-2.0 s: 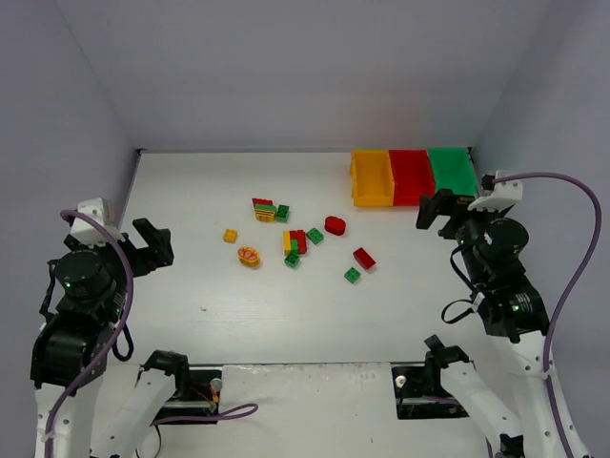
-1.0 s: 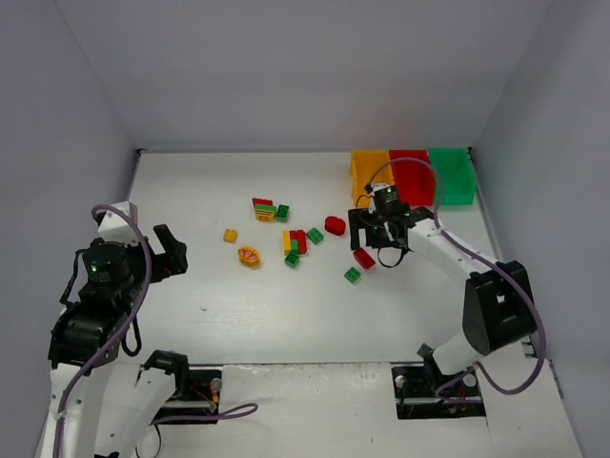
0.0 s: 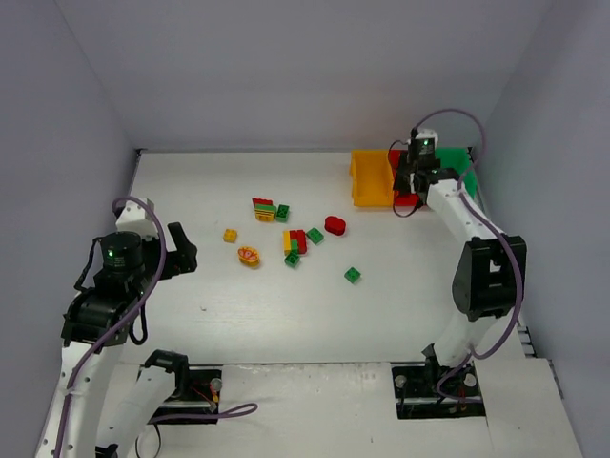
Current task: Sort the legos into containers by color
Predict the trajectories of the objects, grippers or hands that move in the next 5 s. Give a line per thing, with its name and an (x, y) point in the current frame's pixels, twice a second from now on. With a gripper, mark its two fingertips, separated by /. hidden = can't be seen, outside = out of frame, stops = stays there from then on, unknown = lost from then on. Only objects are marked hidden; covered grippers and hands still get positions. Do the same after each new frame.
red rounded brick: (335, 225) (335, 225) (335, 225) (335, 226) (335, 226) hidden hidden (414, 190) stops
robot's left gripper: (162, 254)/(196, 248) (167, 252)/(200, 245) (172, 248)/(204, 242) (177, 247)/(208, 242) (176, 253)/(207, 248) stops
robot's right gripper: (398, 186)/(405, 187) (406, 166)/(417, 169) (379, 165)/(401, 164) (323, 222)/(344, 211) (324, 230)/(338, 223) (347, 203)/(359, 198) (406, 160)/(420, 161) (398, 169)/(419, 171) (353, 205)/(384, 208) (335, 263)/(364, 273) (341, 272)/(360, 282)

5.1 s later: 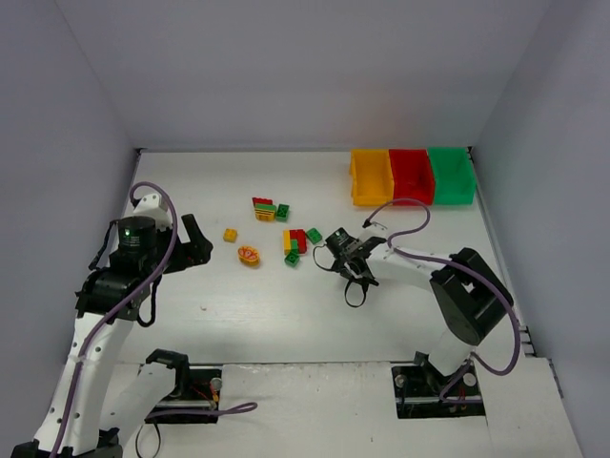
green square brick: (315, 236) (315, 236) (315, 236) (315, 236) (315, 236) (315, 236) hidden hidden hidden (445, 182) hidden
robot's left gripper: (179, 254)/(210, 246) (178, 256)/(209, 249) (184, 258)/(215, 252) (186, 255)/(217, 248) (191, 247)/(221, 241) stops
robot's right gripper: (344, 272)/(358, 279) (382, 232)/(389, 236) (449, 167)/(456, 171) (441, 157)/(461, 164) (331, 181)/(352, 178) (309, 239)/(326, 233) (307, 242)/(317, 238) (363, 196)/(371, 195) (453, 152)/(460, 154) (442, 153)/(466, 157) (340, 181)/(369, 176)

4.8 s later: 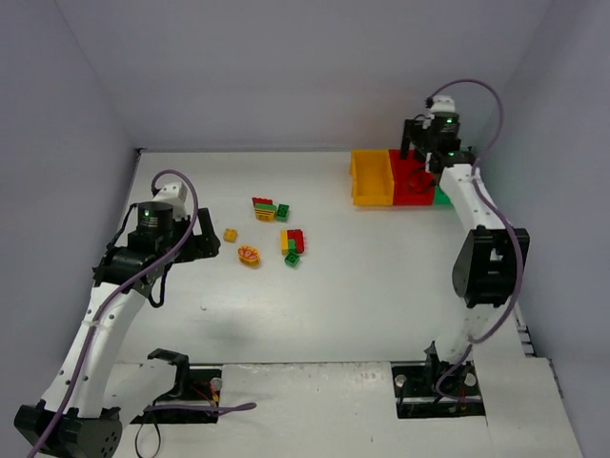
green square brick: (292, 260) (292, 260) (292, 260) hidden hidden hidden (451, 182) stops
robot's left gripper: (187, 248)/(218, 243) (187, 247)/(218, 241) (184, 249)/(215, 244) (180, 254)/(212, 249) (181, 253)/(213, 248) (183, 253)/(214, 248) (185, 251)/(216, 244) (188, 248)/(219, 240) (185, 252)/(216, 245) (181, 256)/(213, 249) (180, 258)/(211, 251)
robot's right gripper: (404, 150)/(431, 151) (302, 246)/(327, 235) (283, 270)/(303, 257) (282, 261)/(286, 258) (348, 193)/(355, 191) (450, 155)/(458, 157) (438, 148)/(460, 153) (322, 169)/(343, 164) (282, 214)/(302, 211) (272, 214)/(291, 213) (274, 213)/(280, 213)

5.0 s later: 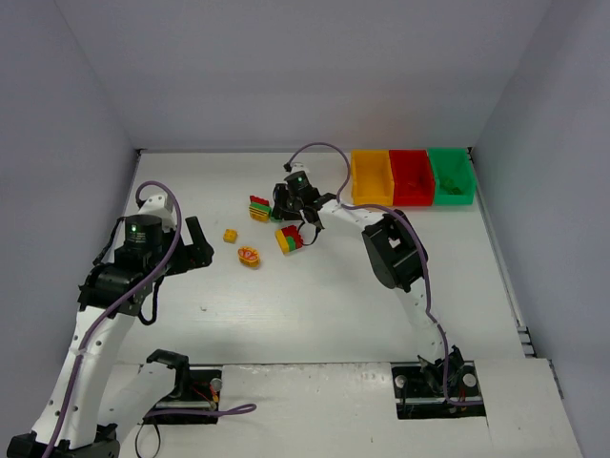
green square brick: (277, 215) (293, 203) (411, 154) hidden hidden (456, 182) stops
yellow oval brick with orange pattern: (249, 256) (249, 256) (249, 256) (249, 256) (249, 256) (249, 256) (251, 257) (264, 237) hidden (367, 186) (367, 186)
robot's left gripper: (180, 258)/(211, 251) (179, 260)/(210, 253) (182, 260)/(213, 253) (187, 255)/(218, 248) (192, 251)/(223, 244) (190, 251)/(221, 244) (181, 260)/(212, 253) (179, 265)/(210, 257) (181, 264)/(212, 255) (190, 260)/(220, 251) (219, 230)/(246, 225)
robot's right gripper: (273, 214)/(281, 213) (281, 211)/(285, 210) (403, 146)/(408, 146) (453, 165)/(459, 167) (427, 158)/(446, 163) (271, 218)/(292, 203) (247, 267)/(264, 248) (251, 254)/(258, 246) (364, 160)/(375, 160) (366, 173)/(384, 174) (365, 166)/(387, 167)

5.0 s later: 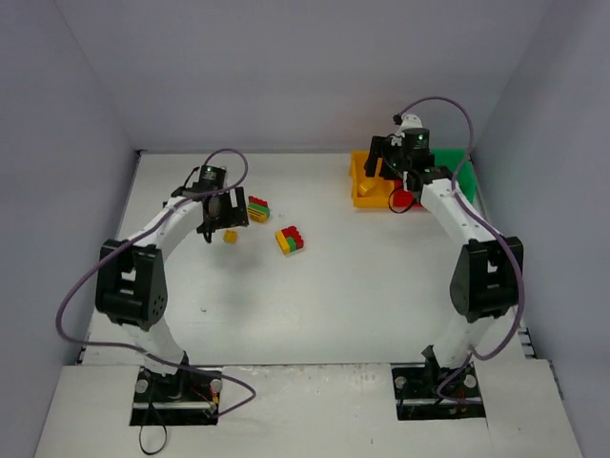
small yellow square brick: (230, 236) (231, 235) (263, 216) (291, 201) (301, 195) (325, 188) hidden (371, 177) hidden hidden (371, 177)
robot's left gripper: (220, 230)/(246, 225) (234, 232)/(237, 231) (262, 215)/(266, 213) (297, 200)/(300, 197) (301, 194)/(305, 191) (294, 201)/(306, 188) (253, 211)/(274, 202) (247, 240)/(269, 233) (250, 245)/(273, 240) (271, 227)/(289, 238) (282, 236)/(297, 251)
robot's right gripper: (365, 166)/(387, 167) (363, 190)/(385, 191) (326, 210)/(346, 207) (297, 210)/(316, 206) (297, 205)/(309, 203) (302, 201)/(307, 200) (363, 176)/(368, 177) (363, 169)/(381, 171) (323, 195)/(342, 192) (339, 223)/(358, 221) (345, 229)/(364, 226)

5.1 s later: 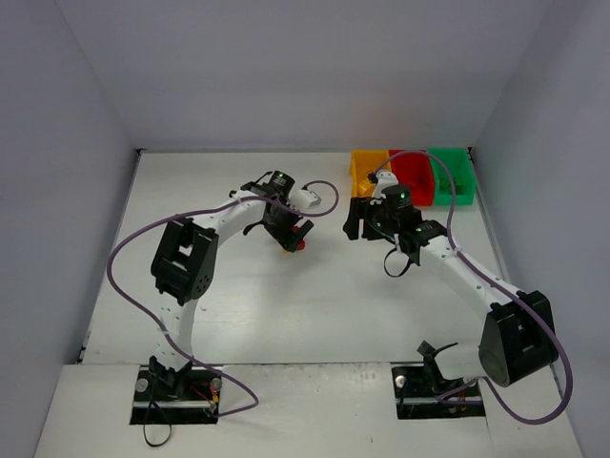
yellow, green and red brick stack: (288, 240) (288, 240) (288, 240) (286, 210) (288, 219) (294, 224) (293, 224) hidden (285, 235) stops
red long brick: (298, 238) (298, 237) (297, 236) (295, 205) (298, 214) (303, 219) (303, 218) (326, 198) (407, 159) (405, 169) hidden
robot's left gripper: (282, 235)/(297, 250) (284, 233)/(297, 250) (287, 236)/(296, 248) (283, 207)/(294, 222) (286, 213)/(296, 230) (289, 216)/(299, 234) (288, 216)/(298, 233) (284, 232)/(294, 248) (282, 227)/(293, 244) (283, 227)/(294, 244) (287, 228)/(297, 246)
robot's right gripper: (345, 229)/(364, 226) (346, 232)/(365, 229) (345, 235)/(362, 232) (328, 210)/(343, 211) (309, 197)/(323, 199) (293, 211)/(307, 212) (294, 216)/(299, 216) (319, 199)/(324, 200) (402, 156)/(409, 160) (393, 157)/(411, 165) (338, 163)/(354, 165)

